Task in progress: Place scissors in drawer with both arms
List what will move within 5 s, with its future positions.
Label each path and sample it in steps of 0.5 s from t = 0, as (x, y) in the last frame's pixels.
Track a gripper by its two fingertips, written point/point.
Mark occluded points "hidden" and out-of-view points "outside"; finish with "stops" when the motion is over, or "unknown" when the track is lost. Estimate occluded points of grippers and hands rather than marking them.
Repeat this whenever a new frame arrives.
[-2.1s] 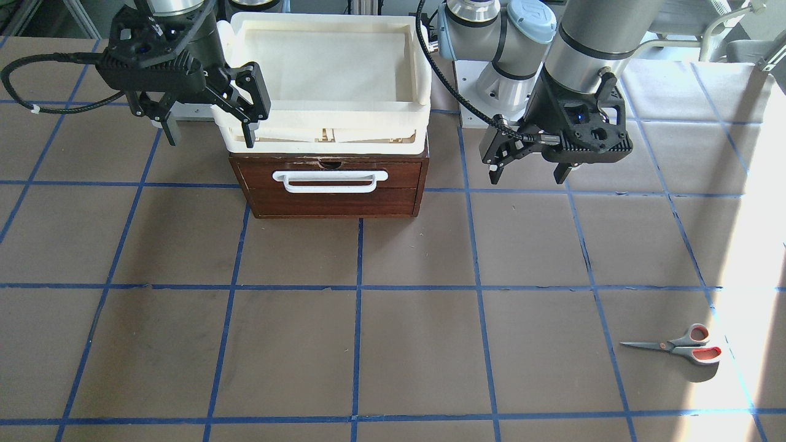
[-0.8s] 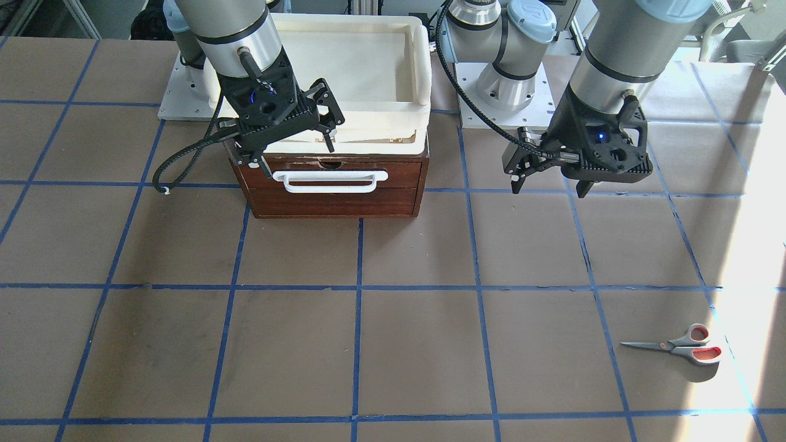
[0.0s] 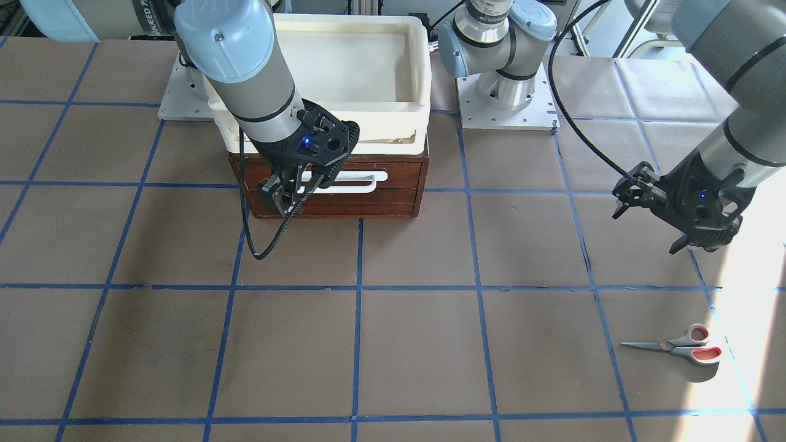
scissors with orange-grey handles: (682, 346) (682, 346) (682, 346) (682, 346) (682, 346) (682, 346) (682, 346) (682, 346) (686, 343) (676, 333) (643, 313)
wooden drawer with white handle: (332, 157) (332, 157) (332, 157) (332, 157) (332, 157) (332, 157) (332, 157) (332, 157) (332, 163) (332, 172) (332, 185)
robot's left gripper: (667, 248)/(616, 217) (694, 293)/(656, 252) (711, 332)/(681, 288) (694, 349)/(673, 305) (681, 359)/(665, 318) (675, 363)/(660, 322) (677, 364)/(663, 325) (676, 363)/(668, 338) (682, 359)/(676, 342) (675, 347)/(668, 329) (646, 328)/(637, 308)
robot's right gripper: (326, 160)/(298, 205) (319, 150)/(308, 202) (316, 171)/(316, 221) (326, 177)/(328, 221) (329, 179)/(331, 222) (326, 178)/(328, 220) (324, 177)/(327, 219) (325, 182)/(328, 223) (326, 190)/(328, 227) (326, 211)/(328, 234) (323, 233)/(325, 256)

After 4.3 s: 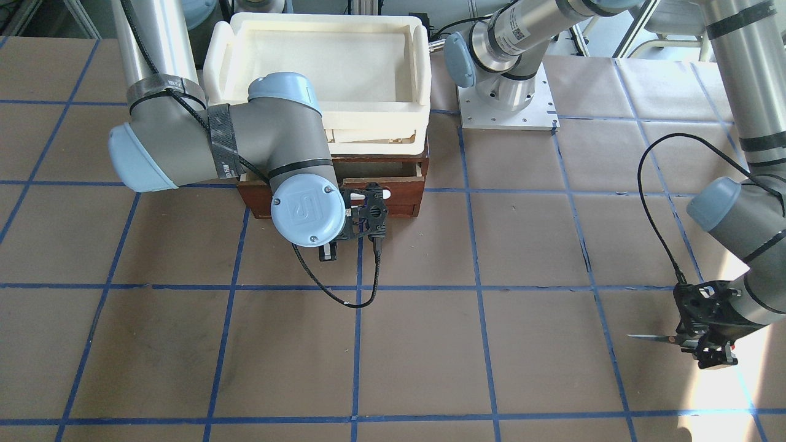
scissors with orange-grey handles: (689, 340) (656, 321) (622, 302) (596, 285) (576, 272) (556, 258) (511, 239) (456, 218) (401, 198) (386, 197) (374, 198)
wooden drawer with white handle: (332, 167) (332, 180) (332, 194) (332, 202) (332, 206) stops
robot's left gripper: (682, 354)/(676, 336) (659, 335)/(652, 315) (621, 317)/(613, 296) (579, 292)/(572, 271) (567, 277)/(560, 256) (552, 269)/(545, 248) (525, 259)/(519, 238) (456, 233)/(451, 213) (394, 211)/(391, 192) (369, 200)/(368, 182) (362, 205)/(361, 187)
robot's right gripper: (327, 204)/(329, 227) (324, 225)/(326, 248) (323, 243)/(325, 267) (325, 255)/(327, 283) (323, 263)/(325, 292) (319, 263)/(320, 299) (275, 239)/(260, 294) (234, 189)/(189, 235) (233, 164)/(171, 184) (217, 141)/(151, 141) (220, 119)/(156, 117)

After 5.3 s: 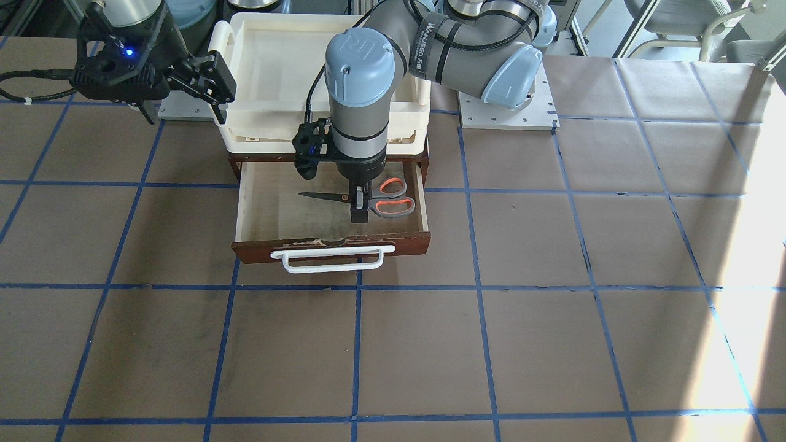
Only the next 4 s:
robot's left gripper: (360, 211)/(361, 194) (360, 215)/(361, 197) (358, 220)/(359, 194) (357, 219)/(353, 179) (368, 197)/(341, 158) (433, 178)/(381, 150) (530, 195)/(469, 182) (597, 200)/(537, 196) (595, 189)/(534, 184)

